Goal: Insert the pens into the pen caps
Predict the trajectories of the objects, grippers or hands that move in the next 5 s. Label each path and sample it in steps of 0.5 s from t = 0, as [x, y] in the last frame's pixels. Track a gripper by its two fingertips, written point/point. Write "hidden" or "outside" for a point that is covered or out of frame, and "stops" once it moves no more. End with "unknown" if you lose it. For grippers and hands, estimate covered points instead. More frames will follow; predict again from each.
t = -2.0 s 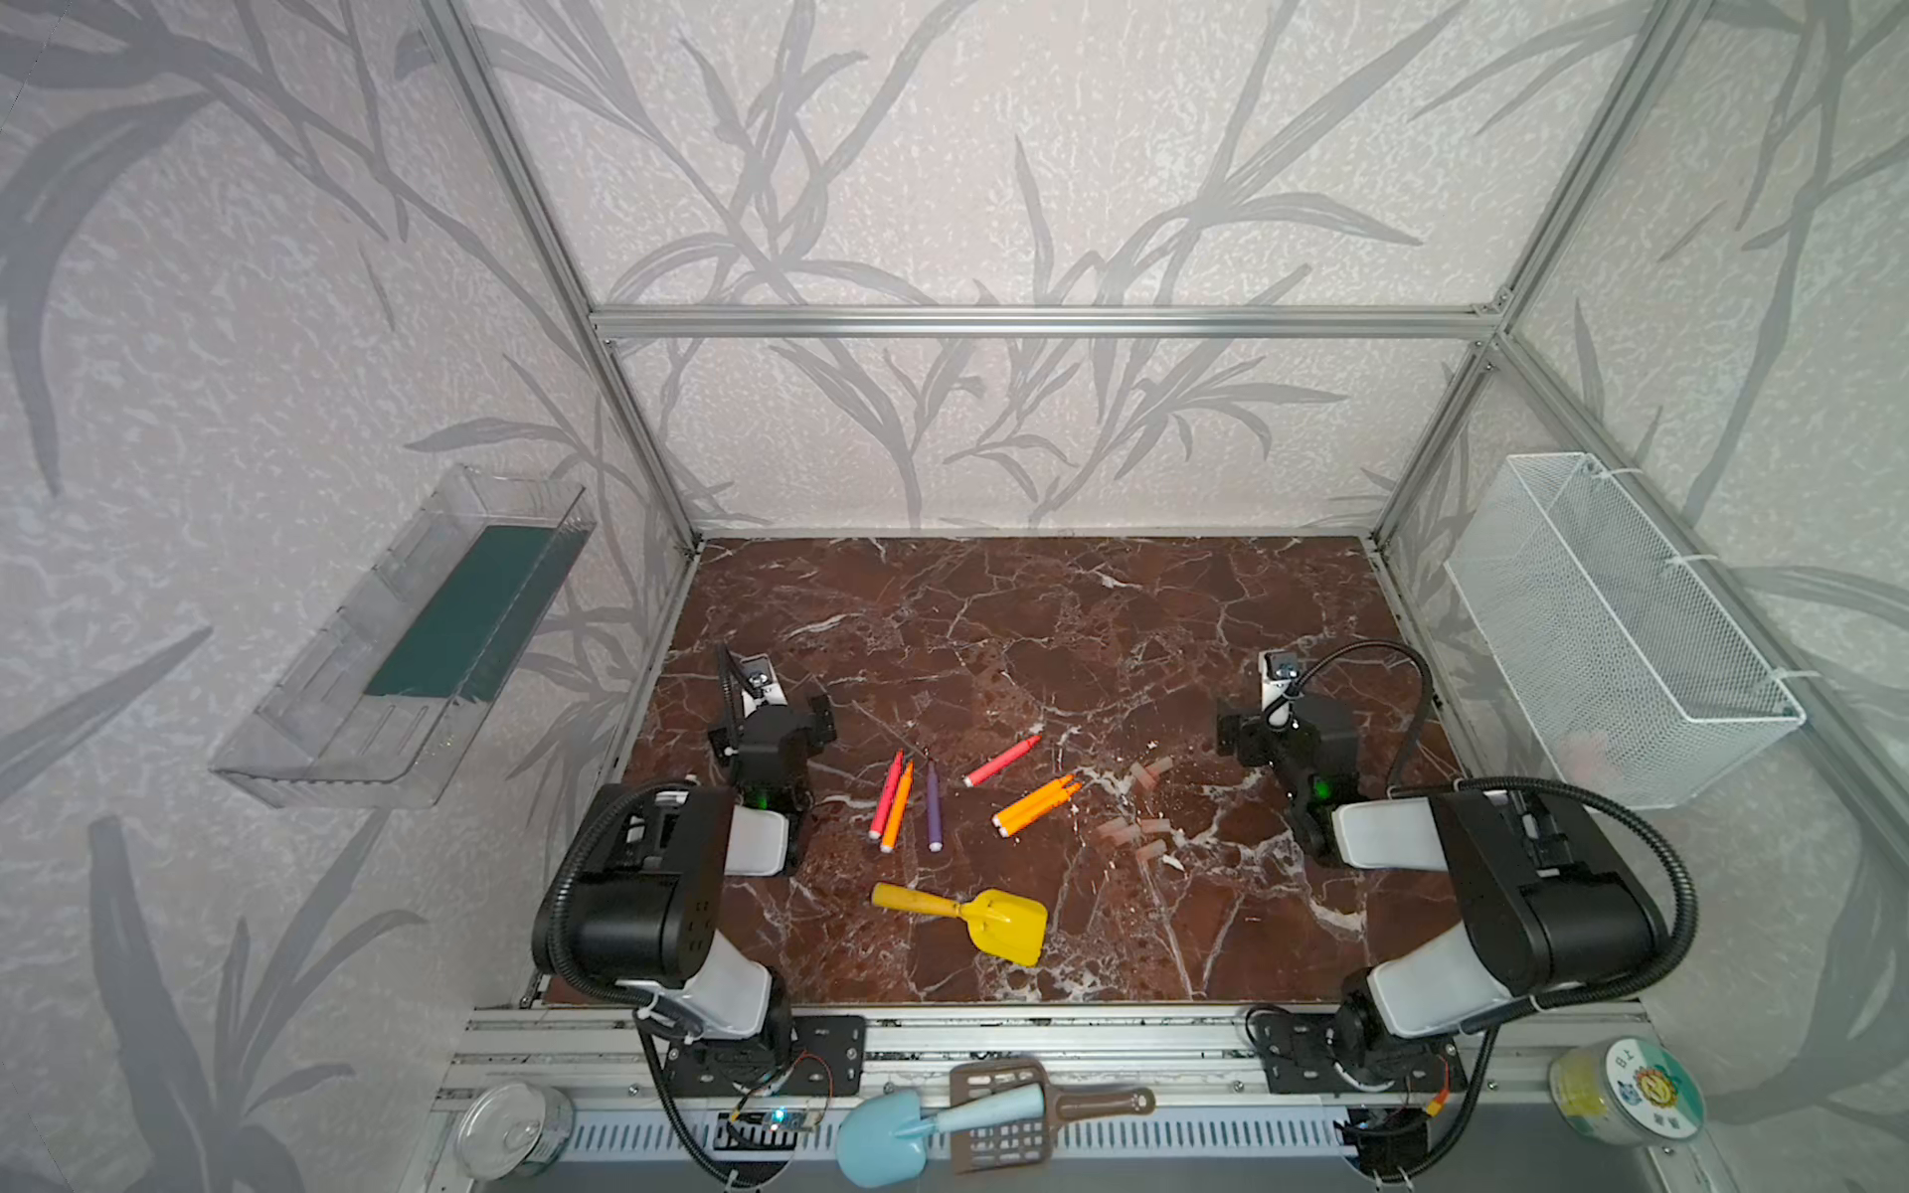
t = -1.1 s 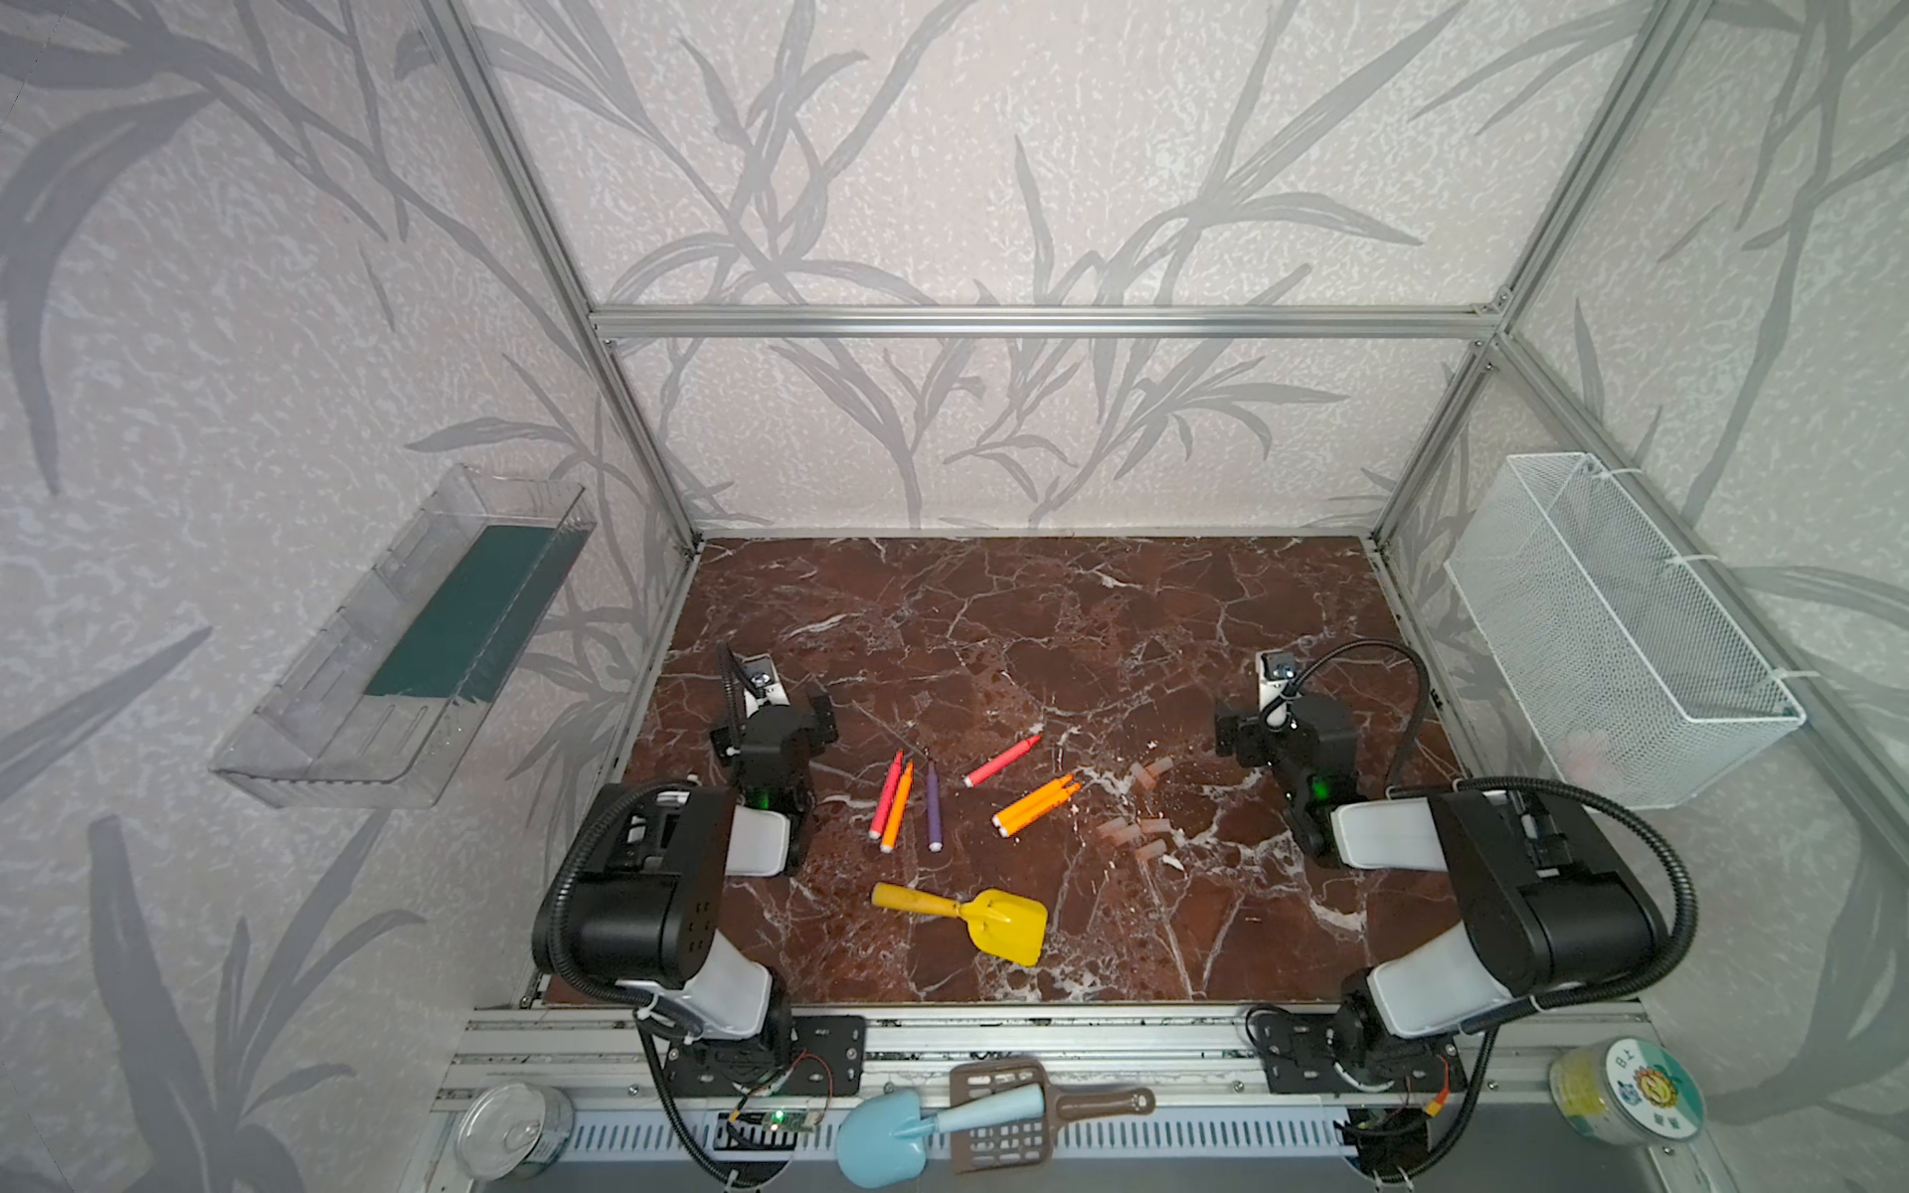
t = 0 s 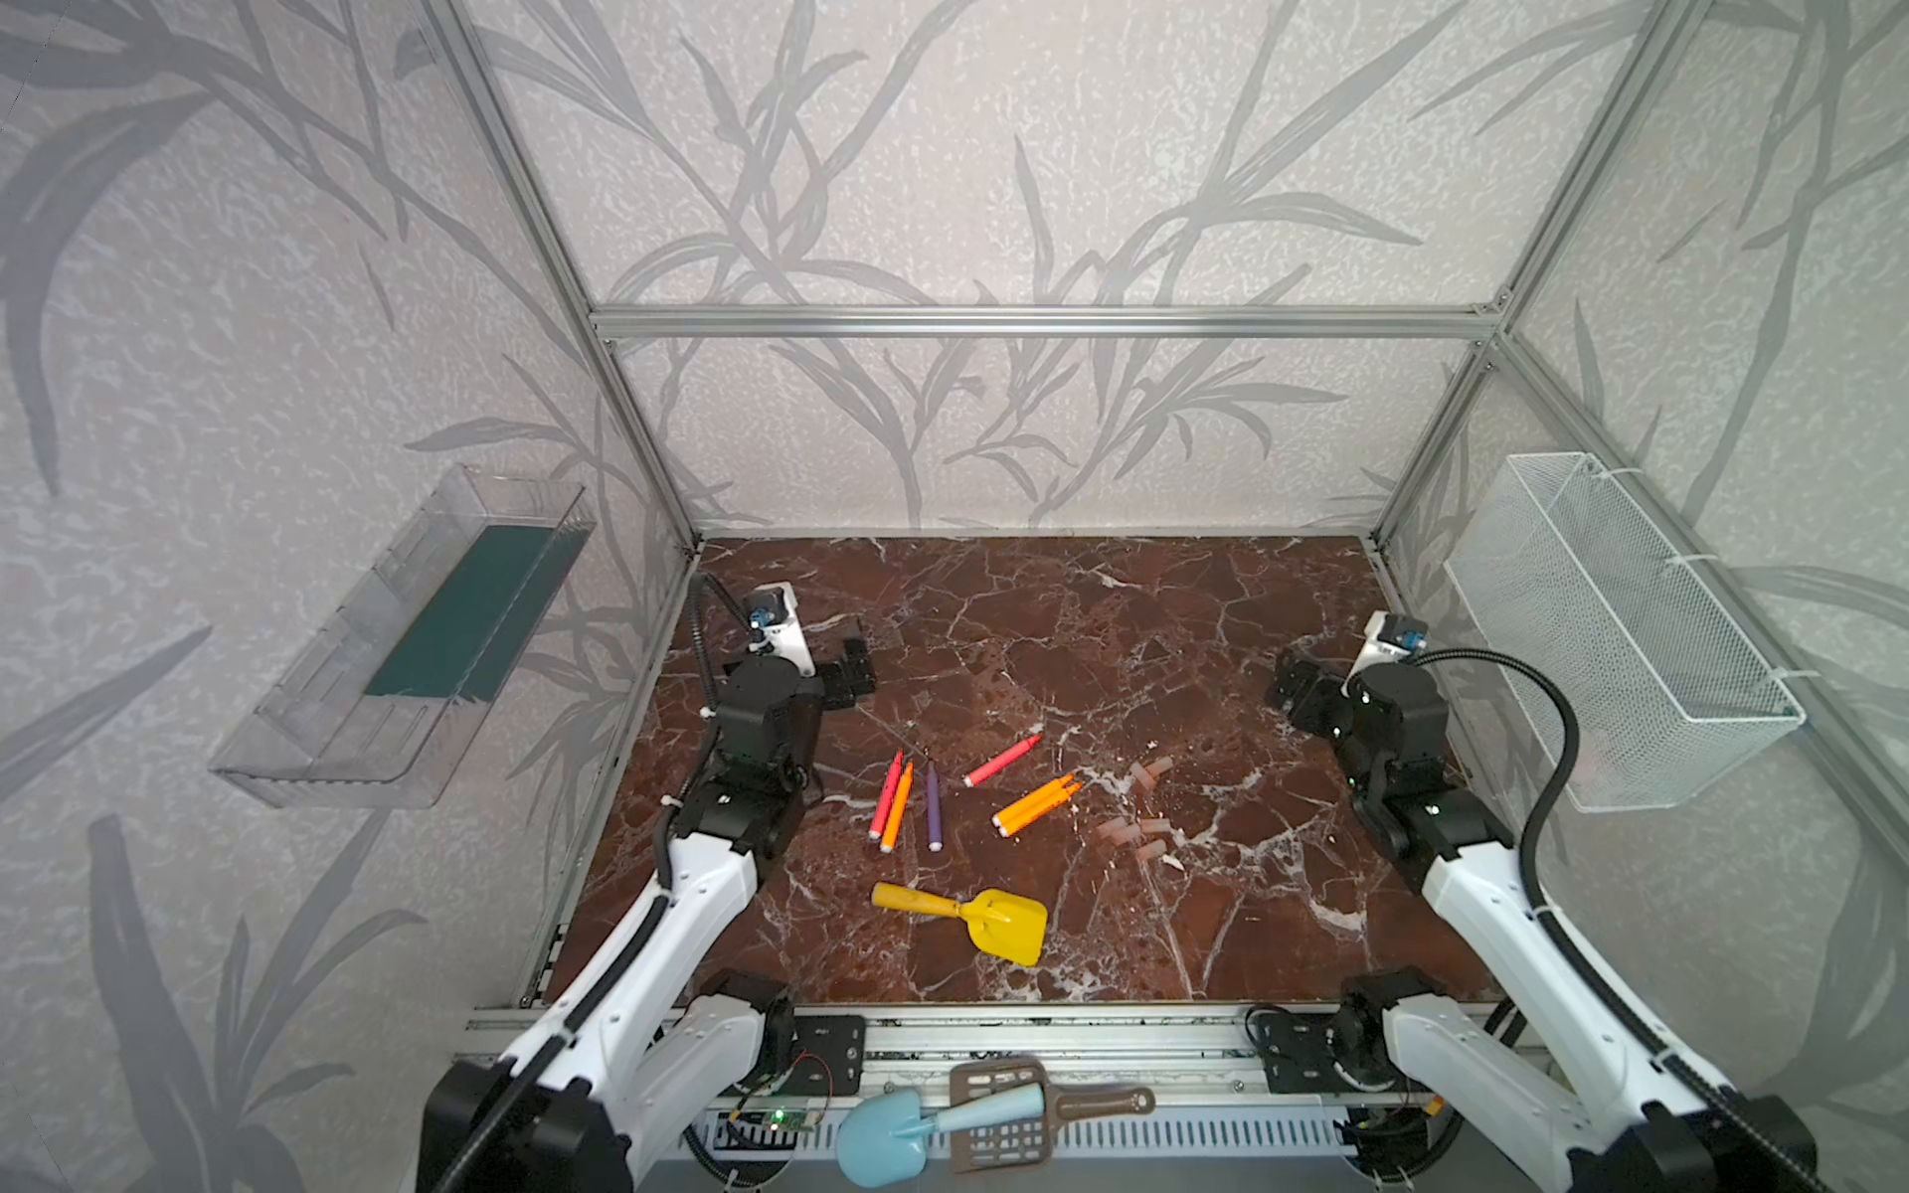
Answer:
orange pen: [1041, 808] [1041, 808] [1041, 808] [1041, 808] [1041, 808] hidden hidden hidden hidden hidden [1067, 758]
left gripper: [823, 644]/[862, 638] [837, 701]/[871, 692] [874, 756]/[909, 750] [959, 836]/[986, 847] [996, 819]/[1025, 843] [1051, 792]/[1075, 820] [1059, 787]/[1082, 817] [1059, 788]/[1078, 814] [1057, 793]/[1071, 811] [1055, 792]/[1065, 804] [1052, 772]/[1067, 781]
right gripper: [1274, 665]/[1298, 647] [1257, 722]/[1279, 701] [1249, 733]/[1270, 712] [1240, 732]/[1260, 710] [1213, 737]/[1228, 710] [1205, 737]/[1223, 710] [1205, 737]/[1223, 710] [1205, 737]/[1223, 710] [1207, 738]/[1225, 712] [1204, 743]/[1220, 715] [1171, 774]/[1172, 737]

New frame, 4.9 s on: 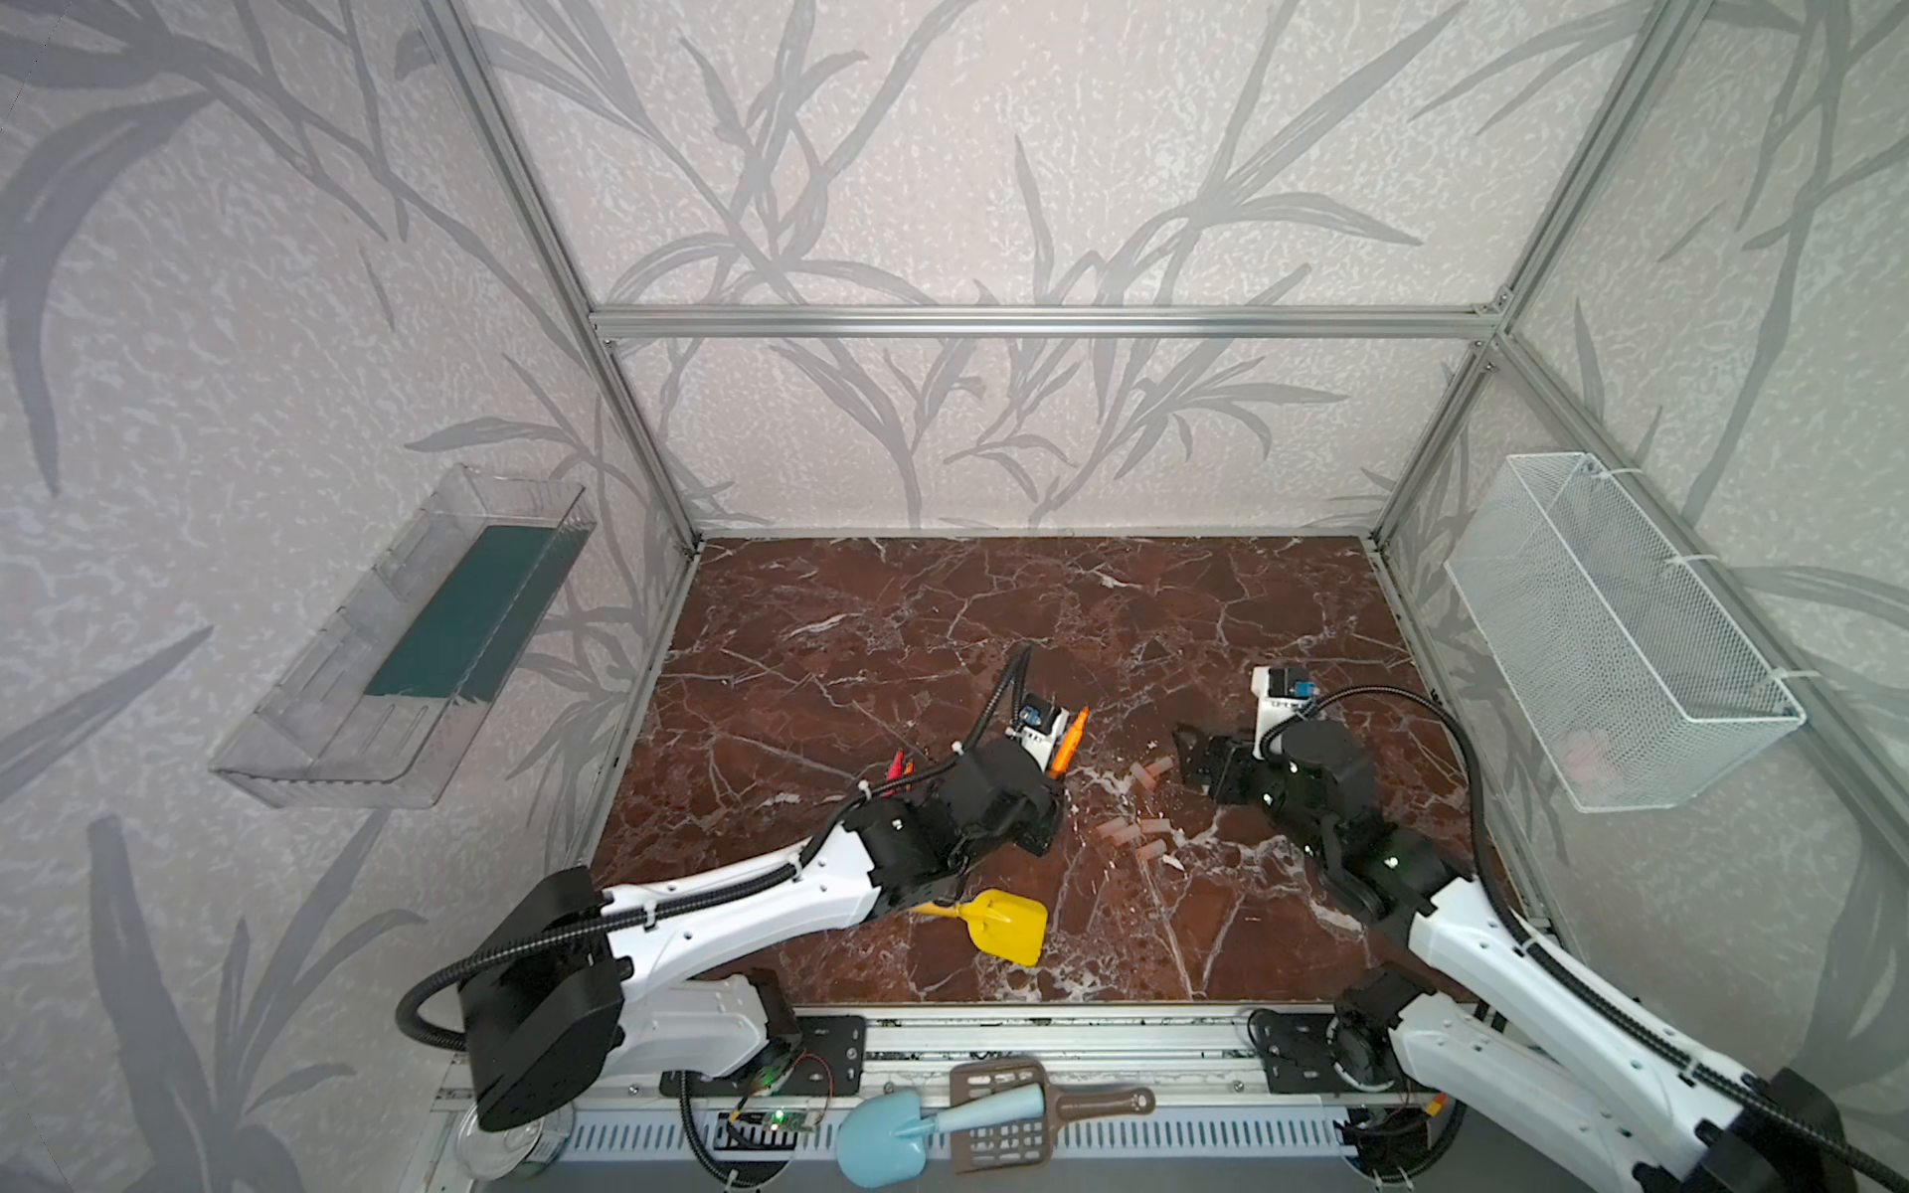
orange pen: [1065, 752] [1083, 796] [1091, 786] [1084, 792] [1077, 797] [1060, 795] [1022, 775] [984, 755] stops
left gripper: [1050, 767]/[1065, 775] [1065, 811]/[1080, 820] [1070, 806]/[1084, 815] [1064, 812]/[1079, 821] [1057, 817]/[1072, 826] [1043, 814]/[1058, 822] [1008, 798]/[1026, 803] [972, 781]/[993, 784] stops
right gripper: [1178, 767]/[1181, 728] [1122, 826]/[1116, 796] [1102, 812]/[1099, 782] [1084, 795]/[1090, 762] [1077, 801]/[1081, 768] [1072, 811]/[1078, 779] [1095, 826]/[1102, 795] [1118, 841]/[1125, 811] [1144, 872]/[1150, 842] [1134, 867]/[1142, 837] [1120, 858]/[1130, 829]

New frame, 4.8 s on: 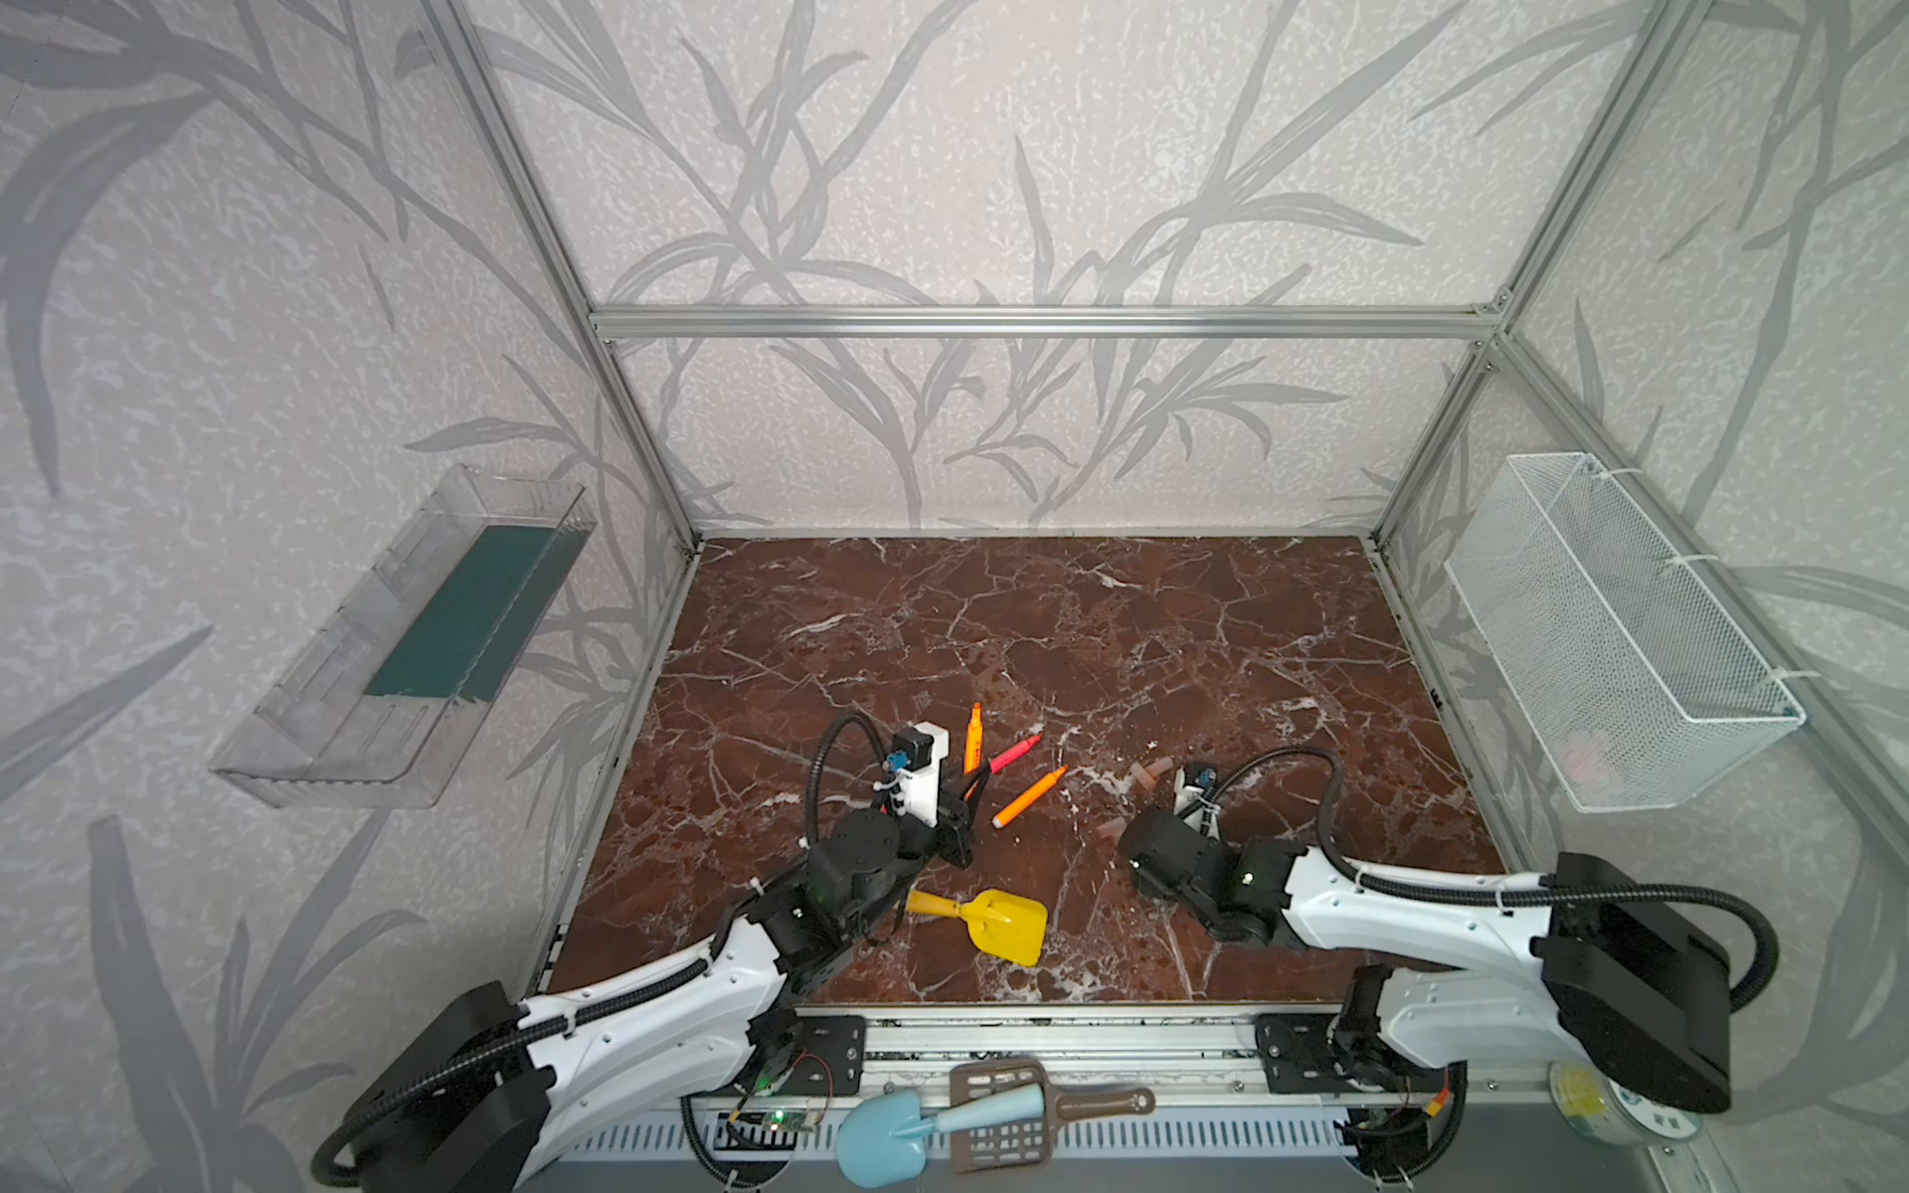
orange pen: [972, 746] [975, 752] [975, 752] [975, 752] [975, 752] [984, 759] [1003, 780] stops
translucent pink pen cap: hidden hidden hidden hidden hidden hidden [1136, 767] [1120, 736] [1085, 705] [1050, 701] [1036, 707]
left gripper: [963, 775]/[984, 775] [966, 781]/[987, 781] [966, 781]/[987, 781] [966, 781]/[987, 781] [966, 781]/[987, 781] [974, 789]/[994, 789] [987, 806]/[1008, 811] stops
right gripper: [1127, 862]/[1136, 832] [1110, 853]/[1122, 823] [1116, 859]/[1125, 838] [1111, 850]/[1120, 836] [1108, 840]/[1117, 830] [1126, 835]/[1135, 826] [1136, 796]/[1147, 787] [1117, 735]/[1129, 727] [1082, 702]/[1094, 693] [1047, 697]/[1059, 688] [1033, 701]/[1045, 693]

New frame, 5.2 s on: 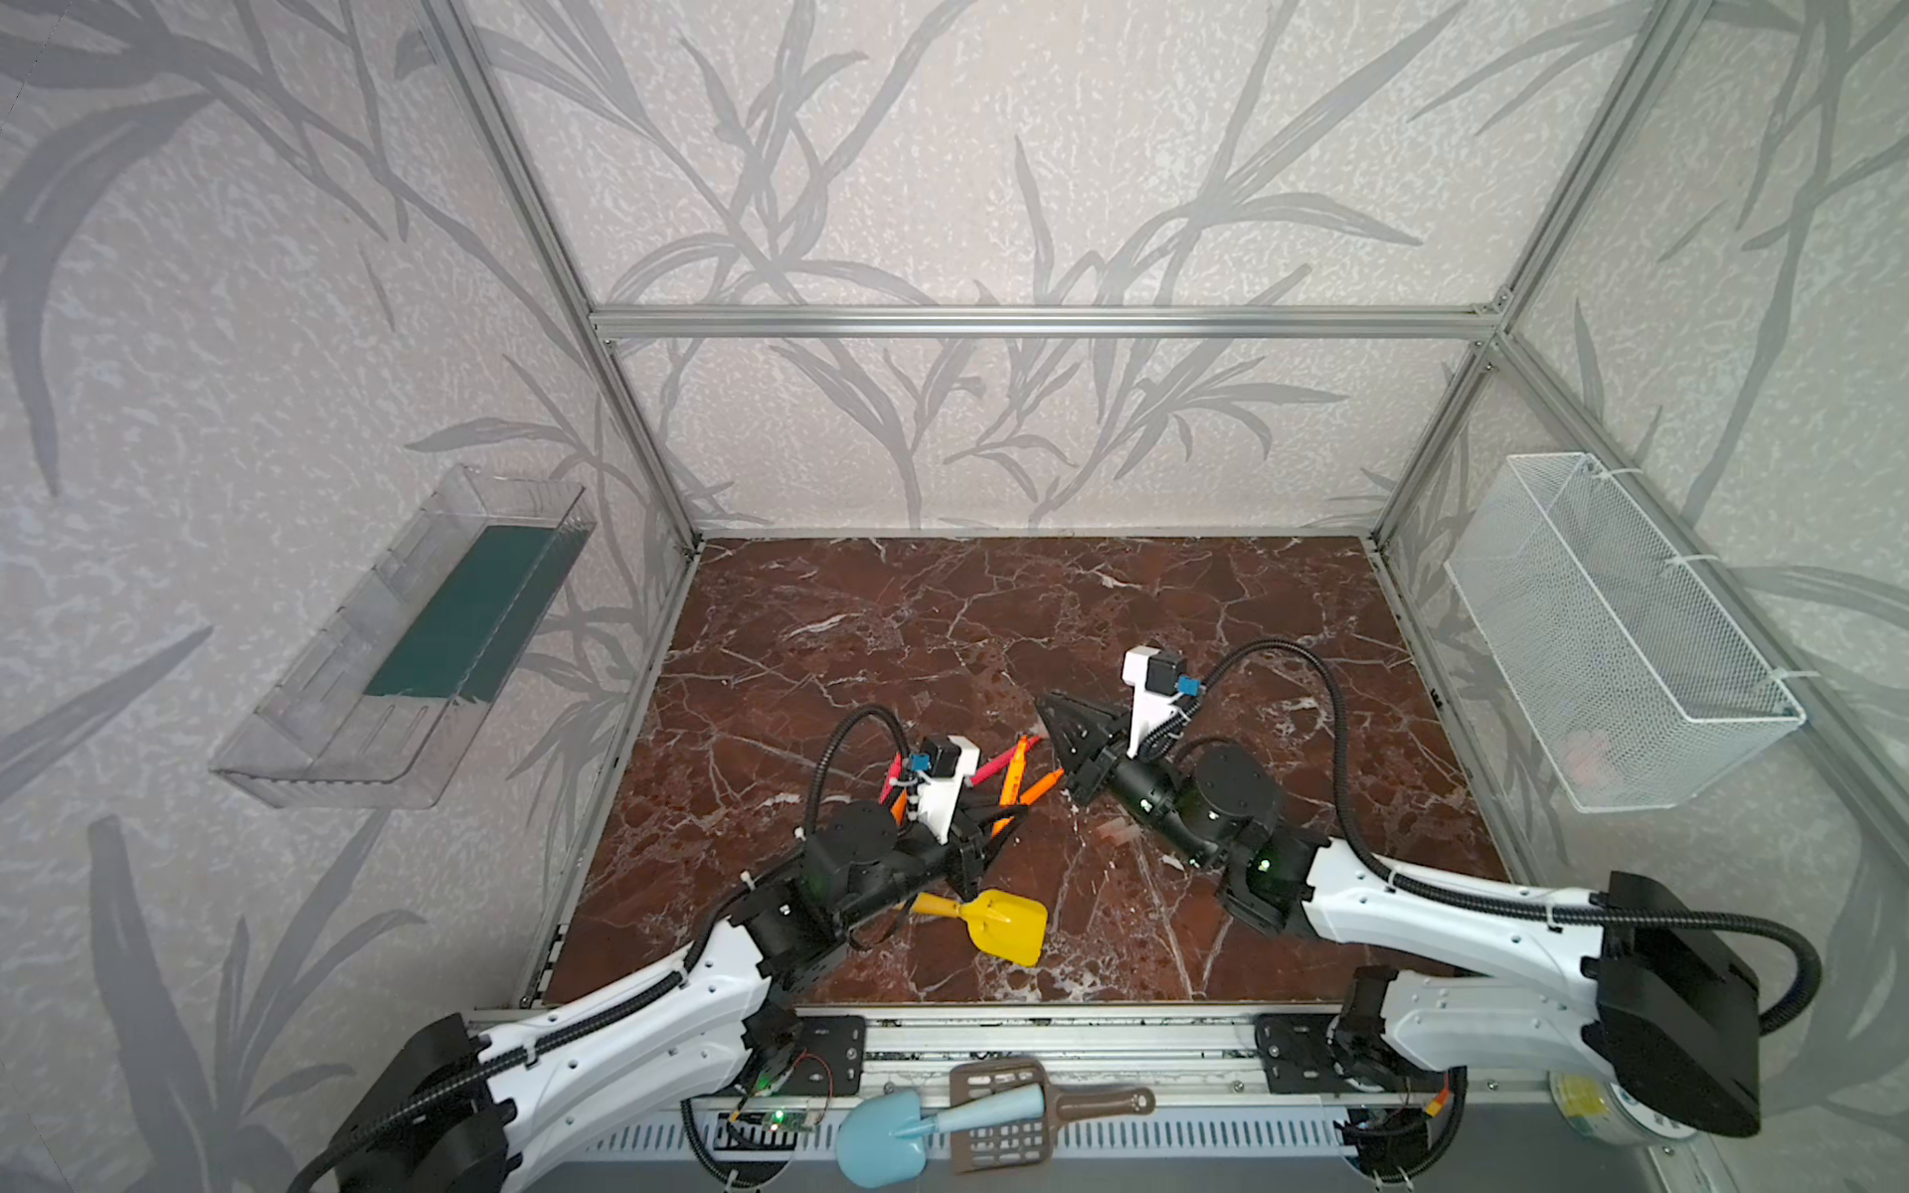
translucent pink pen cap: [1035, 710] [1017, 722] [1023, 719] [1021, 719] [1019, 719] [1017, 719] [1014, 737] [1014, 758] [996, 750] [1011, 764] hidden
right gripper: [1032, 704]/[1044, 695] [1012, 713]/[1026, 704] [1017, 710]/[1029, 701] [1015, 708]/[1028, 699] [1013, 706]/[1027, 697] [1011, 704]/[1026, 695] [1008, 725]/[1023, 718] [1008, 752]/[1023, 743] [1021, 783]/[1034, 761] [1005, 761]/[1032, 745] [998, 764]/[1021, 751]

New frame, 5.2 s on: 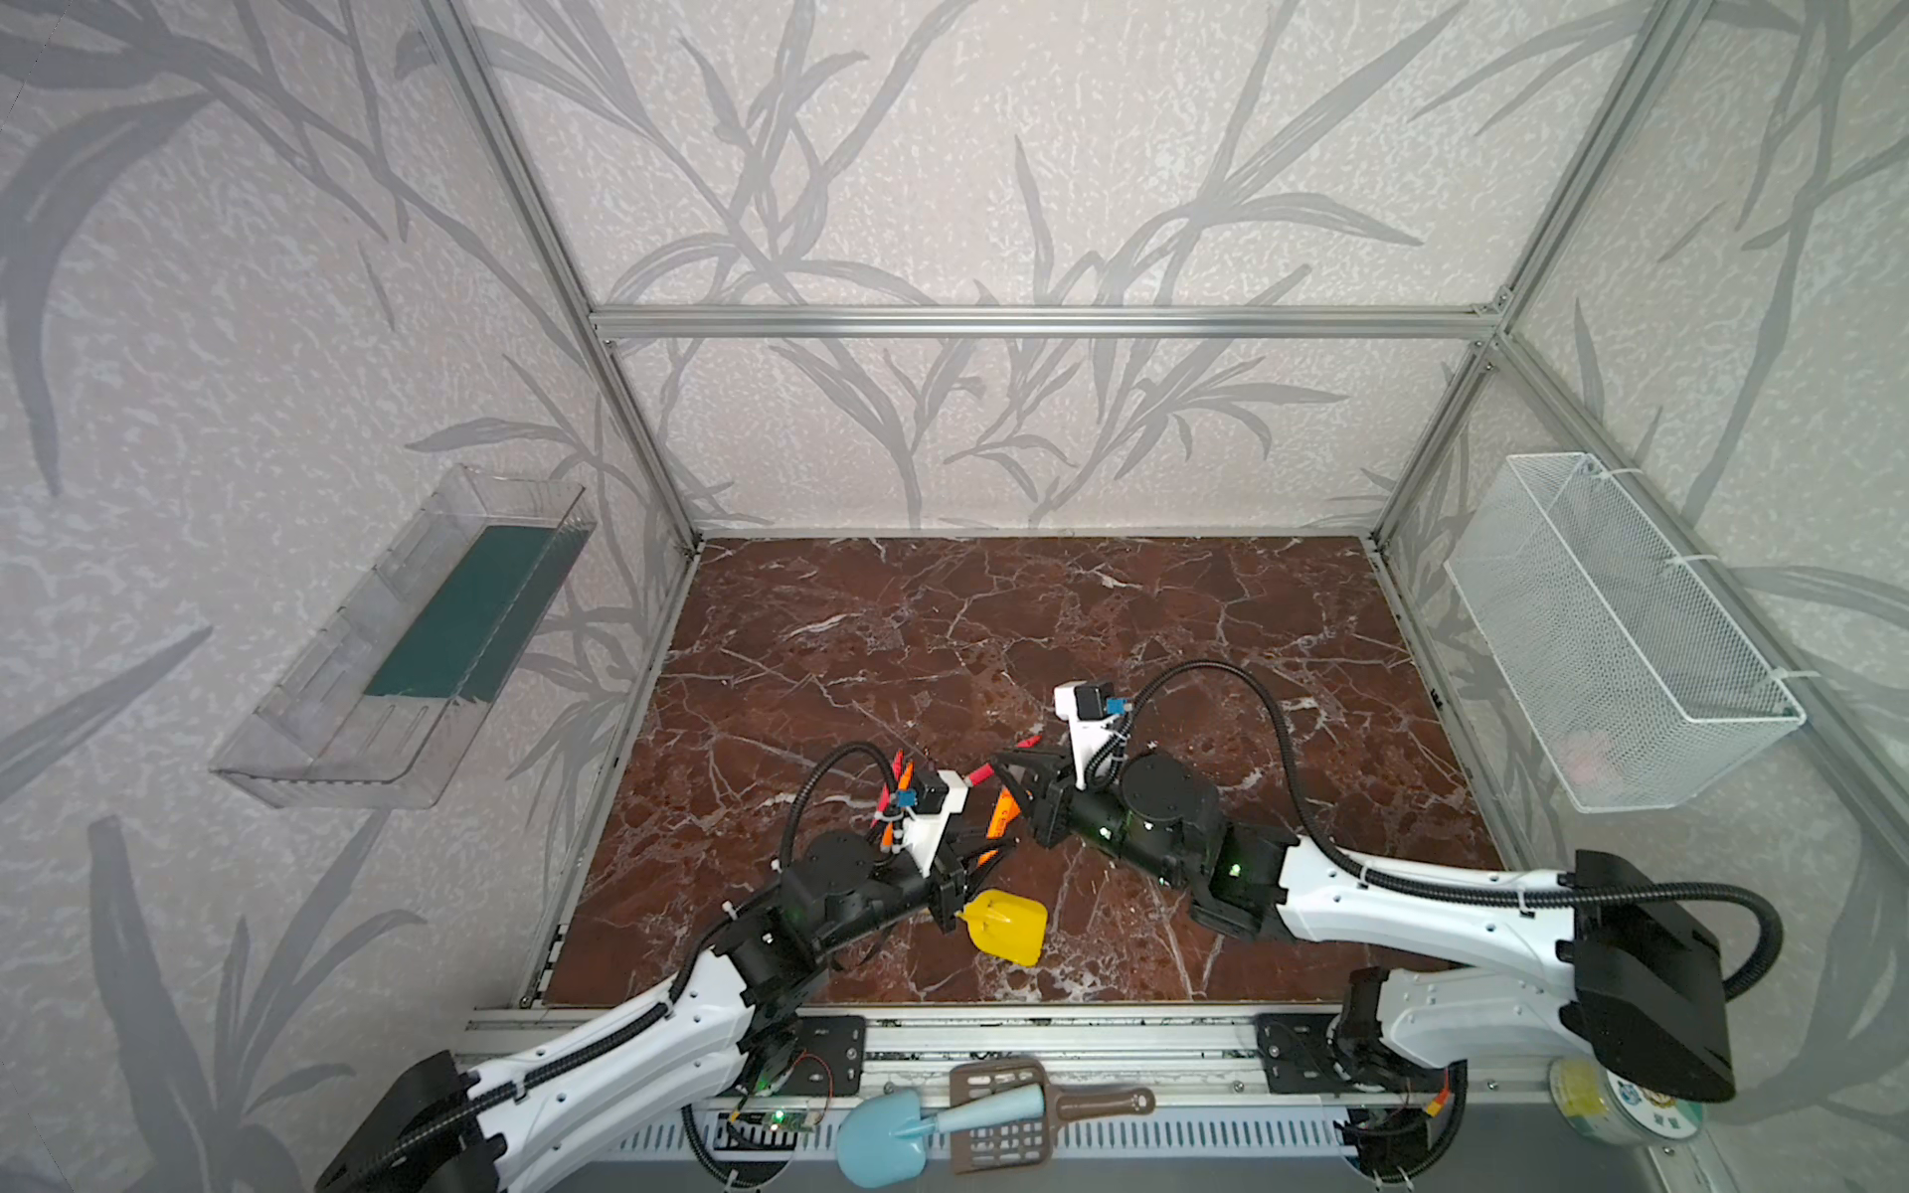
orange pen: [1002, 808] [1005, 806] [1002, 807] [995, 802] [961, 753] [922, 719] hidden hidden hidden [844, 761] [844, 761]
translucent pink pen cap: hidden hidden hidden hidden [971, 714] [925, 680] hidden hidden hidden hidden hidden
left gripper: [984, 835]/[1002, 844] [987, 830]/[1005, 839] [983, 829]/[1001, 840] [975, 823]/[993, 834] [947, 774]/[965, 782] [880, 739]/[900, 741] [833, 744]/[851, 744] [834, 762]/[855, 761] [831, 765]/[859, 763] [833, 762]/[867, 759] [863, 763]/[899, 761]
right gripper: [996, 767]/[1017, 755] [999, 764]/[1017, 752] [998, 768]/[1017, 756] [997, 776]/[1018, 763] [1025, 786]/[1043, 764] [1185, 760]/[1194, 722] [1249, 786]/[1265, 753] stops

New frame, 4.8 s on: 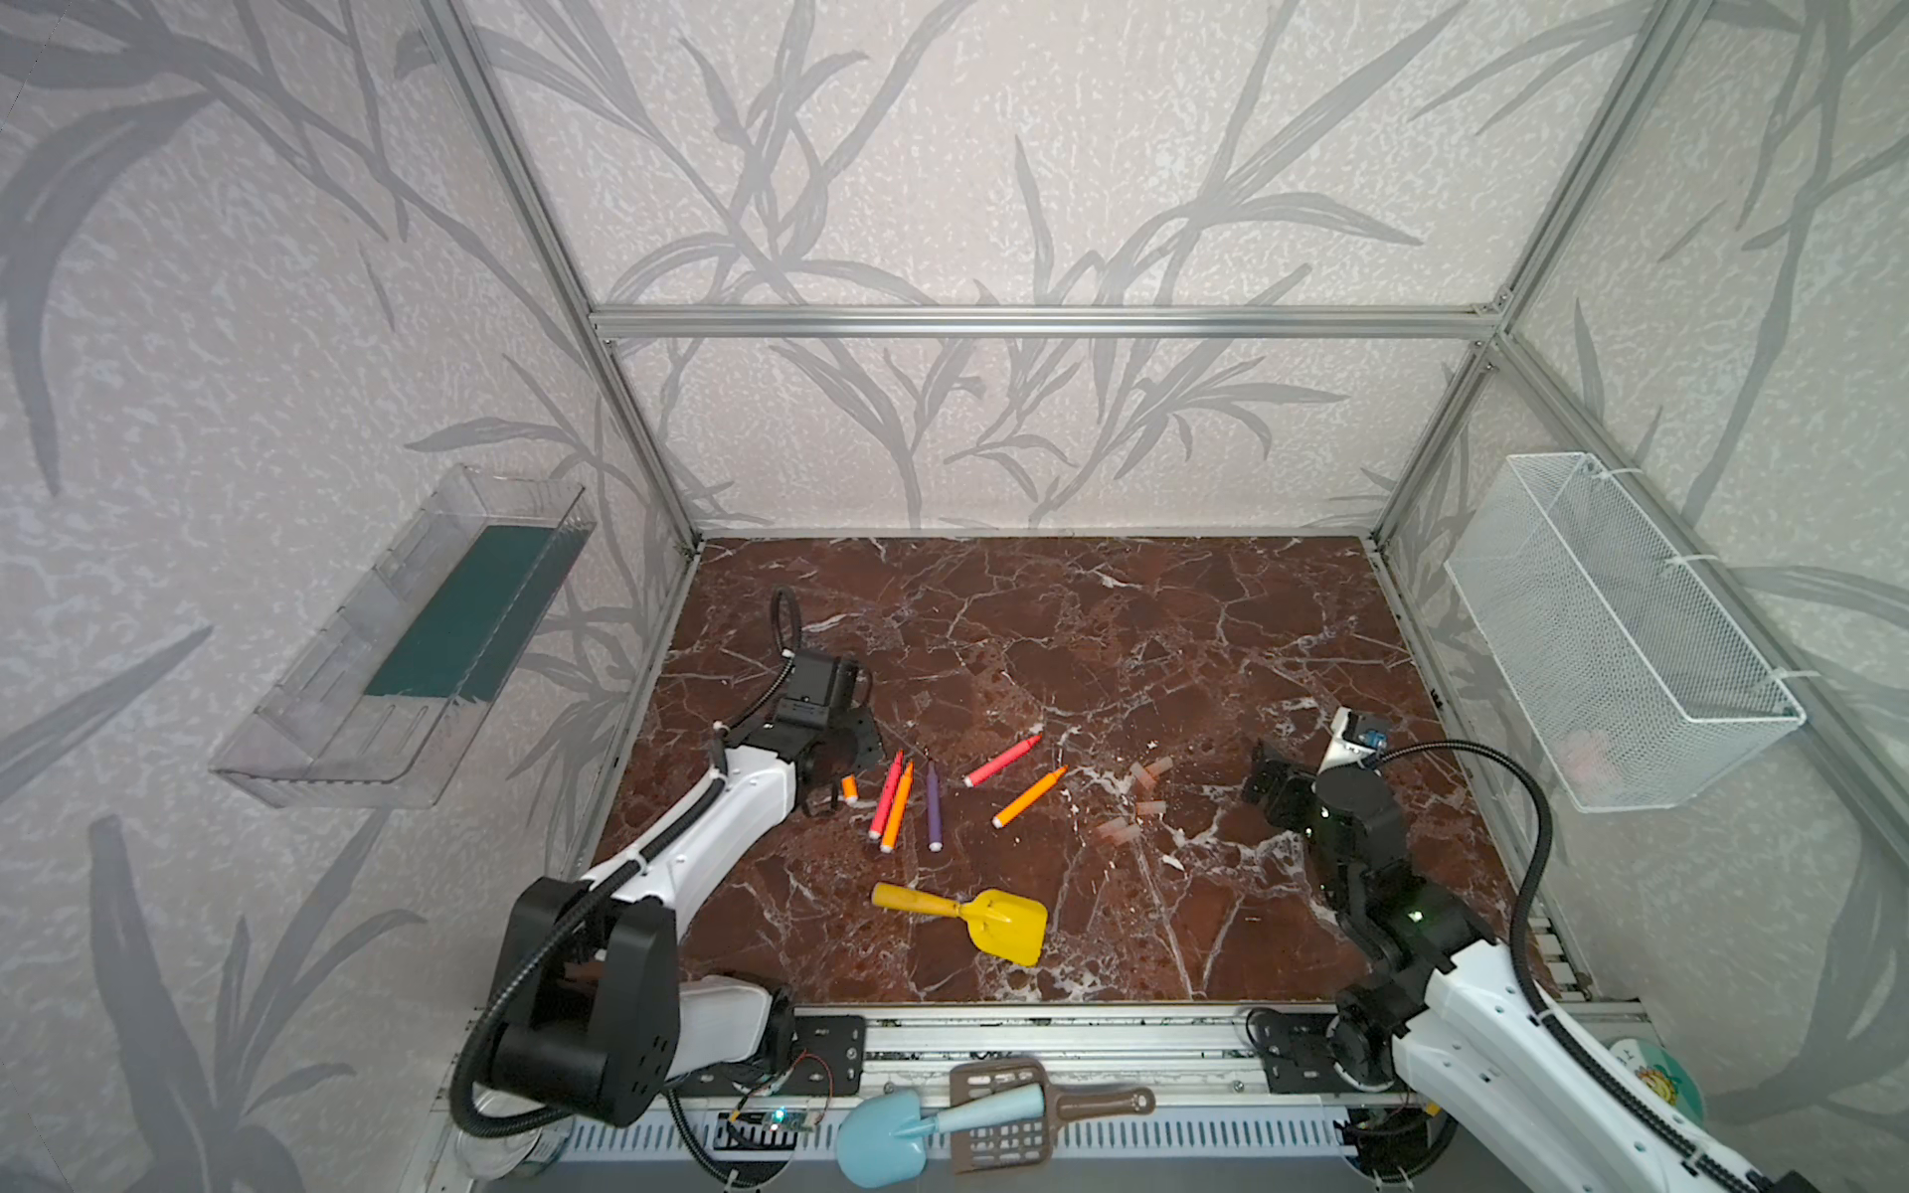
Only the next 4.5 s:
purple pen: [934, 808] [934, 808] hidden hidden hidden hidden hidden [1052, 835] stops
left gripper: [841, 752]/[877, 749] [907, 784]/[943, 784] [919, 808]/[951, 808] [925, 808]/[946, 808] [949, 767]/[966, 769] [984, 792]/[1001, 798] [1020, 817]/[1035, 827] [1040, 833]/[1055, 845] stops
right gripper: [1247, 778]/[1262, 746] [1247, 778]/[1262, 746] [1247, 778]/[1262, 746] [1247, 778]/[1262, 746] [1244, 781]/[1259, 749] [1178, 796]/[1189, 765] [1113, 811]/[1119, 781] [1072, 822]/[1075, 792] stops

